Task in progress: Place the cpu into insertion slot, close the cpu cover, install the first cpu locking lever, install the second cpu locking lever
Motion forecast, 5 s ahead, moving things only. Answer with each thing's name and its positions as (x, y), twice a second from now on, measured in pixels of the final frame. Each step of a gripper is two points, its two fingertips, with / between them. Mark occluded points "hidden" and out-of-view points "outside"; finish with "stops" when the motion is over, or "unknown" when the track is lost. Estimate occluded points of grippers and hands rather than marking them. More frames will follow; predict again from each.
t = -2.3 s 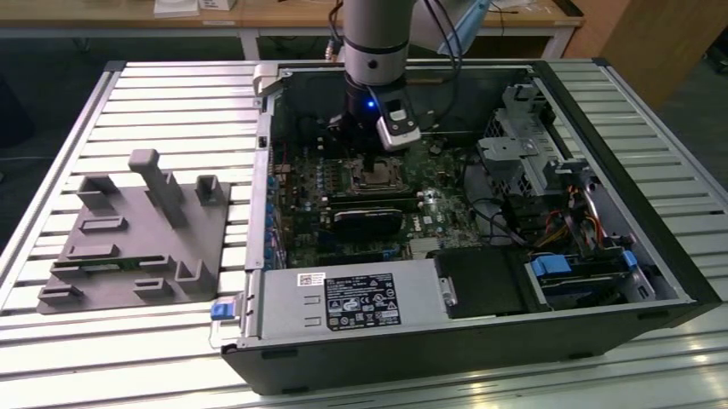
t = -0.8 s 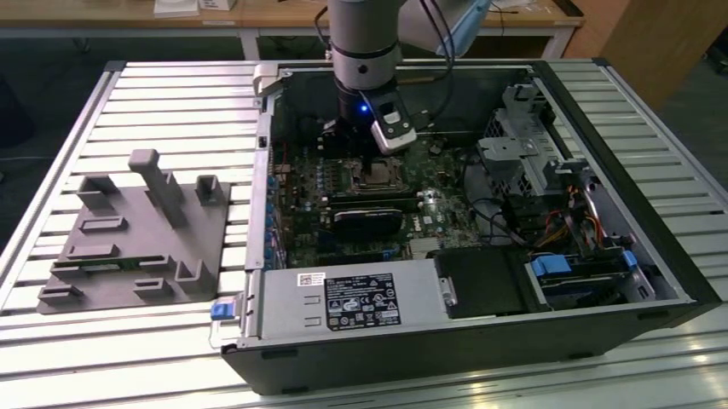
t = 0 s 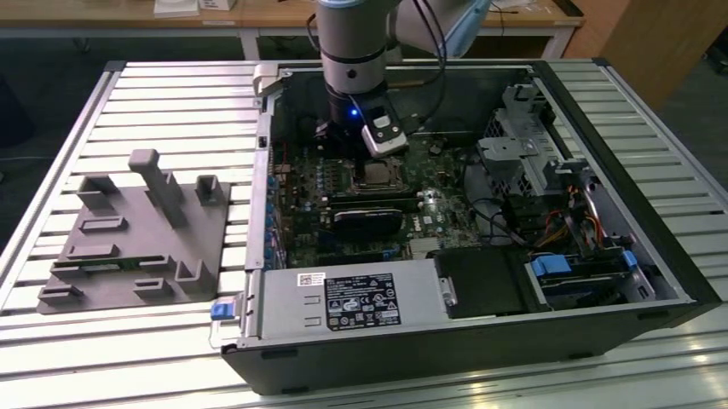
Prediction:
gripper: (363, 179)/(362, 179) (362, 181)/(361, 181) (360, 182)/(360, 182) (360, 183)/(360, 183) (362, 183)/(362, 183) (364, 182)/(364, 182) (364, 181)/(364, 181) (364, 177)/(364, 177) (367, 176)/(367, 176) (377, 175)/(376, 175) (378, 174)/(378, 174)

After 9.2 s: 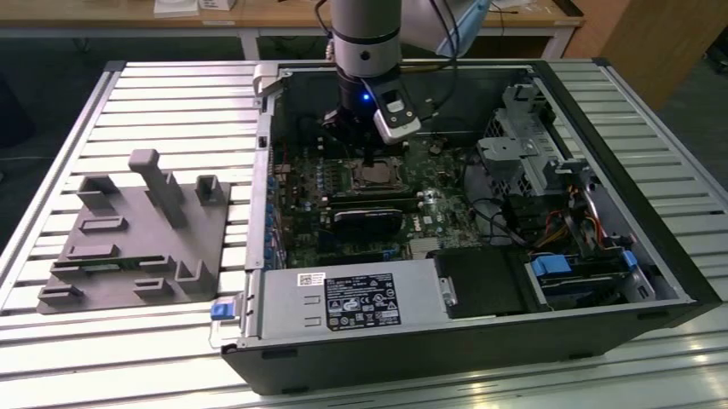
gripper: (371, 170)/(371, 170) (368, 170)/(367, 170) (364, 170)/(364, 170) (361, 170)/(360, 170) (356, 171)/(355, 171) (350, 171)/(350, 171) (346, 171)/(346, 171) (343, 171)/(343, 171) (341, 166)/(340, 166) stops

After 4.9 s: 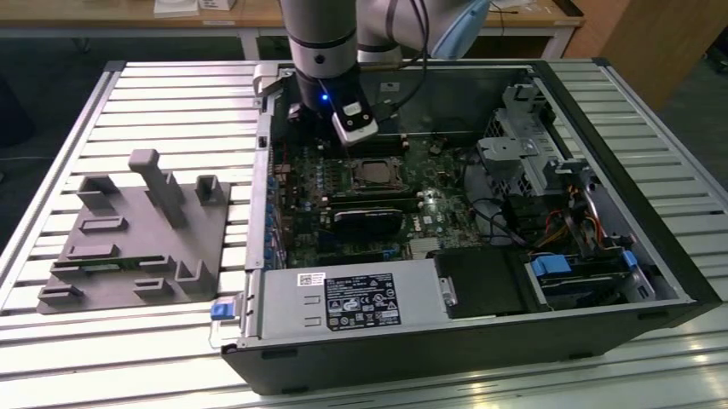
second metal CPU locking lever: (344, 144) (344, 144) (344, 144) (344, 144) (344, 144) (344, 144) (345, 144) (350, 143) (355, 144) (362, 147) (368, 149)
gripper: (340, 161)/(339, 161) (339, 159)/(339, 159) (337, 157)/(337, 157) (336, 153)/(336, 153) (336, 149)/(335, 149) (336, 148)/(335, 148) (338, 148)/(338, 148) (343, 148)/(343, 148) (349, 148)/(349, 148) (357, 148)/(356, 148) (363, 147)/(363, 147)

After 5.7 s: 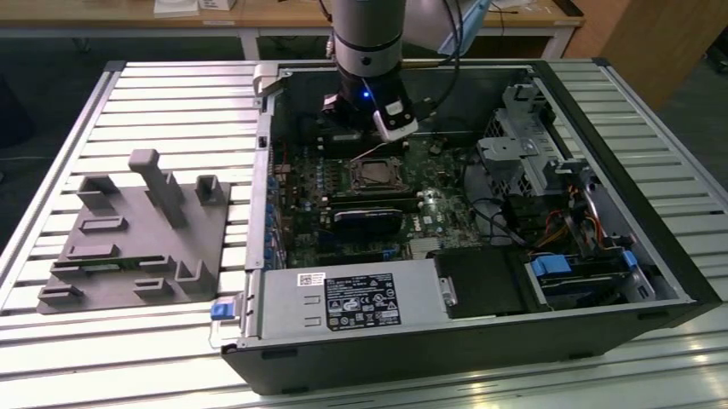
gripper: (368, 147)/(368, 147) (369, 147)/(369, 147) (373, 149)/(372, 149) (375, 150)/(375, 150) (376, 151)/(376, 151) (375, 148)/(375, 148) (377, 149)/(377, 149) (379, 150)/(379, 150) stops

